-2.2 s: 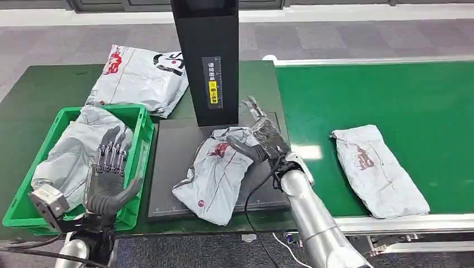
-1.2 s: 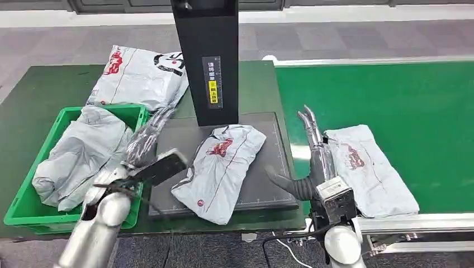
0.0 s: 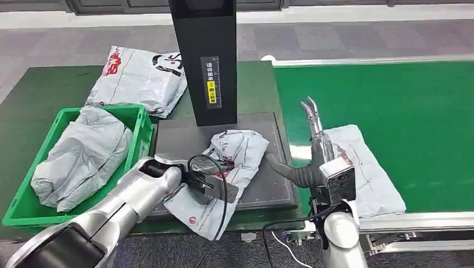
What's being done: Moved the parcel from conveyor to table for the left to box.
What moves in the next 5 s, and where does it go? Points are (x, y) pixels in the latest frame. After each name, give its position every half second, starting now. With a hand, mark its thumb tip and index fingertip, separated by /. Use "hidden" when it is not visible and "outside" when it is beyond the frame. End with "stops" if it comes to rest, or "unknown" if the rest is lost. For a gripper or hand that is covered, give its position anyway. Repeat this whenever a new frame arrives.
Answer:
white parcel with red logo: (218, 181) (212, 191) (200, 205) (199, 190) (176, 127) (124, 93) (81, 73) (73, 111) (84, 141) (92, 164) (97, 159)
white parcel with faded red logo: (358, 172) (353, 172) (349, 172) (344, 172) (340, 172) (335, 172) (330, 172) (326, 172) (323, 172) stops
left robot hand: (211, 188)/(233, 163) (210, 191)/(224, 170) (207, 191)/(220, 173) (204, 173)/(212, 153) (181, 108)/(193, 90) (109, 71)/(113, 46) (53, 50)/(50, 21) (57, 90)/(58, 67) (80, 135)/(80, 111) (99, 171)/(98, 147) (116, 157)/(112, 127)
right robot hand: (267, 155)/(301, 102) (270, 154)/(306, 101) (274, 153)/(310, 102) (282, 156)/(319, 107) (291, 164)/(333, 116) (295, 168)/(337, 119) (298, 170)/(341, 121) (299, 169)/(343, 120) (297, 165)/(340, 116) (295, 161)/(336, 112) (325, 150)/(350, 106)

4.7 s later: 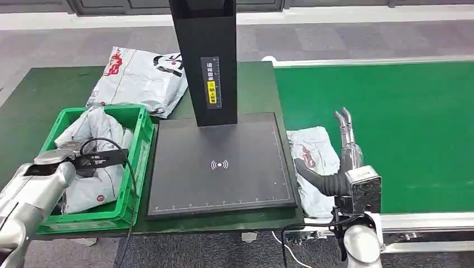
white parcel with red logo: (93, 164) (100, 156) (104, 150) stops
white parcel with faded red logo: (321, 172) (322, 172) (323, 172) (322, 172) (322, 172) (322, 174) (323, 178) (322, 180) (321, 182) (322, 185) (324, 188)
left robot hand: (100, 172)/(98, 147) (127, 147)/(122, 113) (147, 132)/(139, 91) (154, 131)/(144, 87) (160, 135)/(150, 89) (174, 135)/(166, 89) (187, 131)/(181, 88) (180, 130)/(174, 88) (170, 129)/(163, 87) (163, 129)/(155, 85) (156, 127)/(146, 82)
right robot hand: (296, 160)/(335, 112) (344, 143)/(359, 102) (378, 135)/(377, 101) (366, 146)/(365, 120) (330, 160)/(327, 139) (313, 173)/(307, 152) (313, 187)/(305, 165) (313, 188)/(307, 166) (313, 189)/(306, 169) (317, 183)/(309, 161) (328, 167)/(324, 137)

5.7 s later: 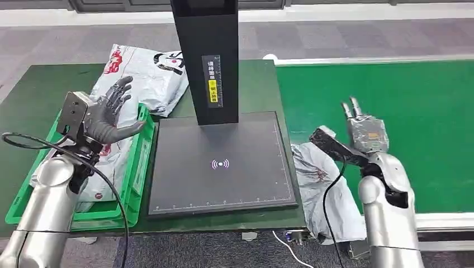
white parcel with faded red logo: (328, 192) (327, 192) (326, 192) (327, 193) (329, 195) (353, 206) (376, 213) (370, 200) (359, 171) (340, 142) (302, 121)
left robot hand: (144, 123)/(132, 78) (149, 119)/(136, 74) (159, 113)/(146, 69) (166, 107)/(155, 66) (169, 107)/(157, 68) (160, 104)/(146, 64) (150, 103)/(136, 62) (142, 110)/(127, 68) (133, 121)/(116, 77) (125, 121)/(105, 76) (123, 112)/(102, 66)
right robot hand: (344, 143)/(344, 104) (324, 155)/(322, 121) (302, 180)/(294, 155) (304, 189)/(298, 167) (307, 193)/(303, 170) (341, 200)/(338, 177) (359, 202)/(357, 180) (358, 190)/(357, 168) (360, 162)/(358, 141) (346, 144)/(344, 120) (312, 131)/(307, 102)

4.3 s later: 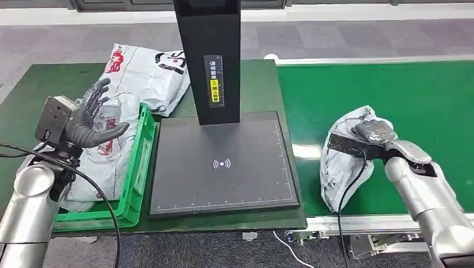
white parcel with faded red logo: (352, 154) (322, 124) (266, 122) (226, 134) (213, 146) (206, 158) (201, 167) (198, 172) stops
left robot hand: (127, 124)/(109, 79) (122, 116)/(100, 71) (129, 105)/(108, 58) (138, 99)/(119, 53) (145, 97)/(126, 49) (147, 96)/(128, 49) (147, 96)/(128, 49) (148, 98)/(128, 51) (145, 111)/(130, 63) (144, 126)/(135, 78) (161, 139)/(163, 98)
right robot hand: (356, 150)/(354, 130) (331, 134)/(328, 106) (275, 129)/(267, 100) (238, 131)/(231, 100) (221, 135)/(218, 106) (208, 136)/(213, 107) (210, 144)/(211, 106) (214, 143)/(213, 97) (249, 136)/(268, 87) (301, 145)/(353, 98) (309, 155)/(363, 109)

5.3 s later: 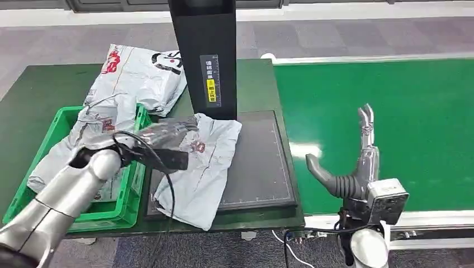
white parcel with faded red logo: (197, 172) (197, 172) (200, 176) (200, 180) (192, 172) (180, 154) (177, 151) (168, 142) (83, 91) (0, 70) (2, 61)
left robot hand: (181, 156)/(198, 126) (204, 195)/(224, 170) (204, 203)/(223, 182) (204, 202)/(220, 187) (195, 183)/(209, 169) (182, 151)/(194, 137) (176, 141)/(186, 126) (164, 129)/(176, 112) (70, 63)/(82, 41) outside outside
right robot hand: (308, 155)/(360, 109) (304, 150)/(353, 105) (300, 149)/(348, 105) (299, 150)/(346, 104) (303, 153)/(351, 106) (310, 154)/(358, 109) (313, 154)/(362, 110) (313, 157)/(363, 113) (313, 166)/(361, 121) stops

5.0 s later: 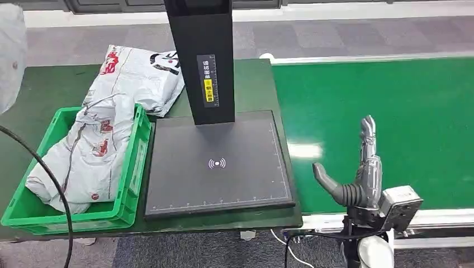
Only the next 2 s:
white parcel with faded red logo: (2, 61) (28, 102) (37, 126) (91, 132) (104, 134)
left robot hand: outside outside (35, 92)/(44, 72) (82, 110)/(75, 73) (95, 114)/(80, 67)

